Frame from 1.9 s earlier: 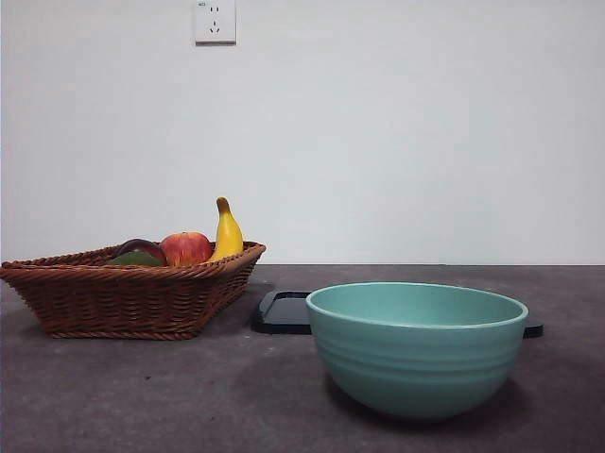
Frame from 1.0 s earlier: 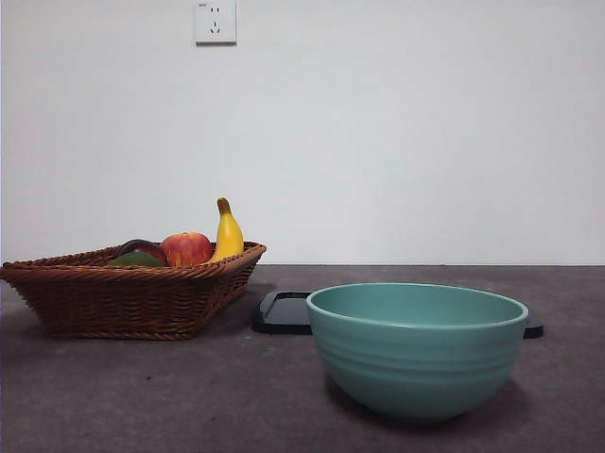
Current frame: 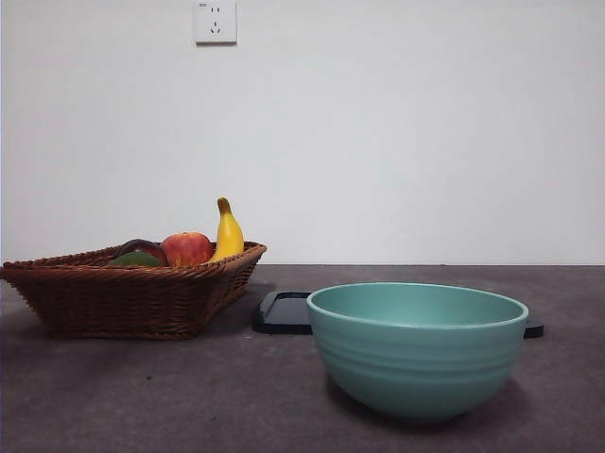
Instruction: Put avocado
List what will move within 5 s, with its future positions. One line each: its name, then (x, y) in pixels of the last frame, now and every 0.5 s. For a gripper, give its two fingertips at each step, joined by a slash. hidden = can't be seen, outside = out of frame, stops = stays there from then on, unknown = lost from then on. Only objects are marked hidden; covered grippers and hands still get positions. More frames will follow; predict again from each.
green avocado: (133, 276) (133, 276) (133, 276) (133, 276) (133, 276) (133, 276) (130, 275) (153, 184) (242, 119) (359, 181) (411, 302)
left gripper: outside outside (16, 70)/(72, 55) (78, 177)/(141, 164) (95, 244)/(156, 239) (104, 285)/(165, 284) (106, 290)/(159, 288) (133, 193)/(184, 193) (223, 131)/(283, 123) (337, 191)/(409, 187) (384, 307)/(459, 317)

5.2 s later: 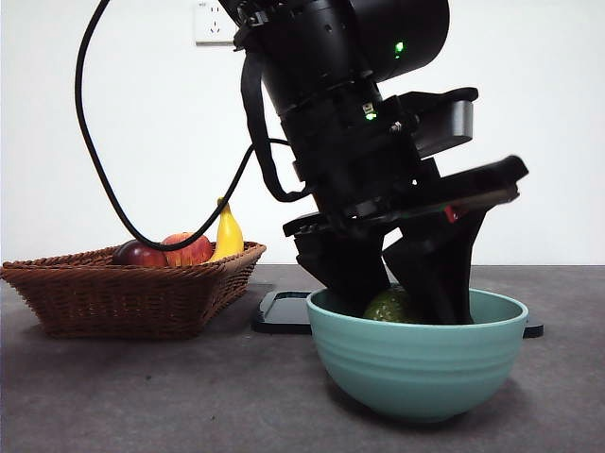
green avocado: (414, 334) (415, 342) (415, 342) (415, 342) (415, 342) (415, 342) (414, 341) (397, 333) (381, 267) (381, 244) (376, 276)
teal bowl: (417, 349) (415, 350) (415, 350) (415, 350) (415, 350) (415, 350) (414, 350) (396, 344) (379, 276) (380, 250) (376, 280)
left gripper: (386, 340)/(460, 351) (379, 325)/(460, 337) (298, 110)/(360, 78) (113, 73)/(171, 23) (4, 123)/(74, 74) (0, 104)/(75, 74) stops
right gripper: outside outside outside outside (531, 61)/(583, 78) (440, 230)/(494, 248) (428, 301)/(459, 311) (435, 306)/(447, 310) (422, 246)/(430, 249) (420, 230)/(426, 231) (413, 260)/(425, 261)

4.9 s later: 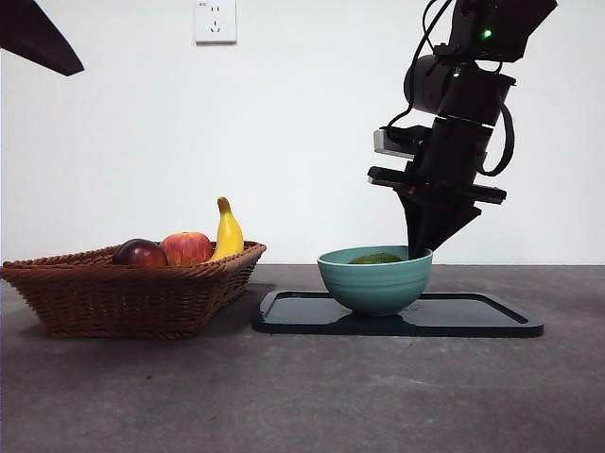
left gripper: (0, 103)/(78, 73) (0, 102)/(79, 72) (0, 98)/(85, 69) (7, 86)/(99, 61) (109, 26)/(119, 10) (110, 25)/(119, 11) outside outside outside outside outside
right gripper: (413, 264)/(420, 265) (427, 193)/(454, 196) (494, 33)/(519, 42) (597, 11)/(603, 21) (602, 23)/(603, 33) (602, 23)/(603, 33) (602, 23)/(603, 33) (602, 23)/(603, 33) (600, 22)/(603, 31) (599, 21)/(603, 29) (598, 10)/(603, 18)

